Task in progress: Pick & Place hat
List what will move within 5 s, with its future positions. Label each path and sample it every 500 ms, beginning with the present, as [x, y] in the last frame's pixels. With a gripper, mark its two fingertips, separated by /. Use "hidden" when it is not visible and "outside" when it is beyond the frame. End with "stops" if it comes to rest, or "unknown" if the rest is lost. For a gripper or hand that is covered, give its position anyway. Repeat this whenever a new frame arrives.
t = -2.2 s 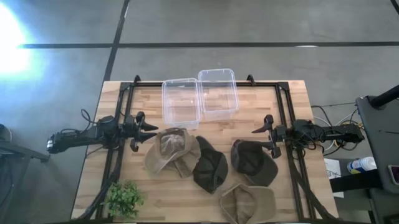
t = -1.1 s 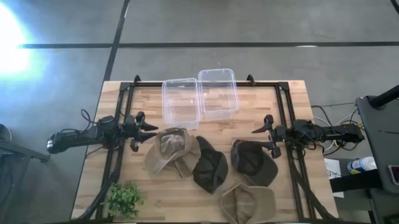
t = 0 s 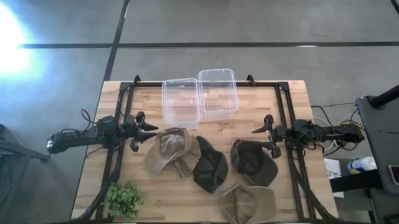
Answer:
black baseball cap: [254, 162] [254, 162] [254, 162] [254, 162] [254, 162] [254, 161] [235, 105] [223, 80] [221, 82] [220, 88] [219, 93]
robot's right gripper: [253, 143]/[252, 133] [253, 134]/[251, 131] [250, 124]/[250, 124] [253, 134]/[257, 130] [251, 145]/[254, 136] [243, 141]/[243, 139] [241, 94]/[241, 94] [232, 59]/[232, 59] [226, 80]/[226, 80] [224, 73]/[227, 74] [223, 85]/[228, 84]

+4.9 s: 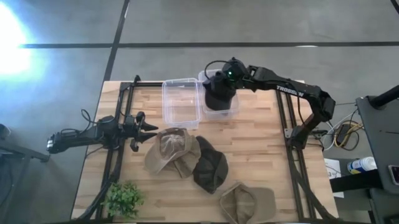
black baseball cap: [209, 166] [209, 166] [209, 166] [209, 166] [209, 166] [207, 169] [209, 159] [220, 114] [221, 76] [218, 86] [221, 93]
tan baseball cap: [183, 155] [183, 155] [183, 155] [183, 155] [183, 155] [180, 157] [182, 149] [185, 142] [188, 144] stops
robot's right gripper: [219, 83]/[224, 83] [222, 90]/[226, 88] [227, 107]/[229, 102] [224, 151]/[222, 145] [211, 149]/[213, 144] [201, 149]/[204, 146] [206, 148]/[206, 147] [229, 104]/[229, 104] [237, 71]/[237, 71] [224, 84]/[224, 84] [225, 92]/[226, 91]

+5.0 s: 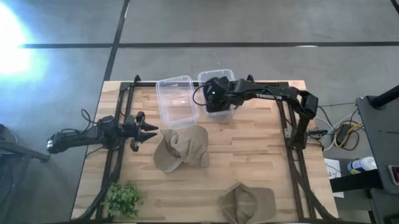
tan baseball cap: [173, 150] [173, 150] [173, 150] [173, 150] [173, 150] [173, 150] [173, 150] [177, 157] [183, 122] [179, 116] [175, 111]
tan baseball cap: [190, 146] [190, 146] [190, 146] [190, 146] [190, 146] [190, 146] [190, 146] [200, 151] [214, 151] stops
robot's left gripper: [158, 129]/[157, 134] [158, 129]/[157, 134] [157, 129]/[157, 134] [152, 119]/[150, 120] [155, 127]/[156, 127] [157, 141]/[160, 143] [162, 145]/[166, 148] [169, 155]/[169, 155] [175, 124]/[175, 124] [162, 93]/[162, 93] [168, 102]/[168, 102]
robot's right gripper: [225, 92]/[226, 91] [222, 86]/[229, 82] [223, 91]/[230, 85] [221, 97]/[228, 90] [221, 97]/[227, 90] [221, 97]/[227, 90] [221, 96]/[228, 89] [222, 96]/[228, 89] [223, 86]/[231, 80] [228, 80]/[236, 74] [232, 83]/[240, 77]

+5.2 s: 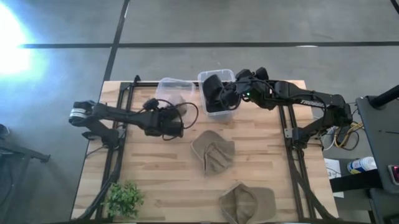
tan baseball cap: [214, 152] [214, 152] [214, 152] [214, 152] [214, 152] [211, 148] [208, 144] [194, 120] [176, 106] [170, 104] [171, 106]
robot's left gripper: [167, 109]/[167, 109] [167, 112]/[170, 114] [179, 114]/[184, 121] [195, 140]/[198, 147] [199, 151]/[202, 158] [201, 153]/[205, 160] [206, 147]/[210, 154] [184, 114]/[189, 121] [164, 108]/[169, 115] [164, 116]/[169, 123] [163, 116]/[169, 123]
robot's right gripper: [232, 82]/[240, 76] [232, 82]/[240, 77] [232, 121]/[237, 115] [227, 139]/[233, 134] [222, 141]/[228, 137] [218, 144]/[222, 141] [216, 137]/[216, 137] [207, 112]/[207, 112] [179, 91]/[180, 90] [179, 98]/[180, 98] [181, 97]/[182, 92]

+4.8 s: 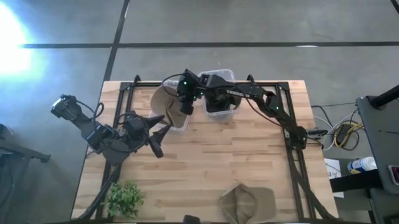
tan baseball cap: [247, 205] [247, 205] [247, 205] [247, 205] [247, 205] [247, 205] [239, 198] [223, 179] [186, 117] [170, 108] [170, 108]
robot's left gripper: [163, 116]/[170, 124] [163, 117]/[169, 125] [165, 127]/[170, 134] [167, 132]/[172, 139] [167, 133]/[172, 140] [167, 133]/[172, 139] [167, 132]/[172, 139] [168, 136]/[173, 143] [169, 130]/[173, 137] [169, 128]/[173, 135] [168, 127]/[172, 134]
robot's right gripper: [182, 101]/[183, 98] [196, 104]/[197, 97] [224, 136]/[224, 129] [246, 171]/[246, 165] [253, 193]/[252, 186] [253, 192]/[252, 185] [256, 196]/[256, 193] [237, 172]/[237, 172] [198, 109]/[198, 109] [178, 101]/[178, 101] [184, 106]/[184, 105]

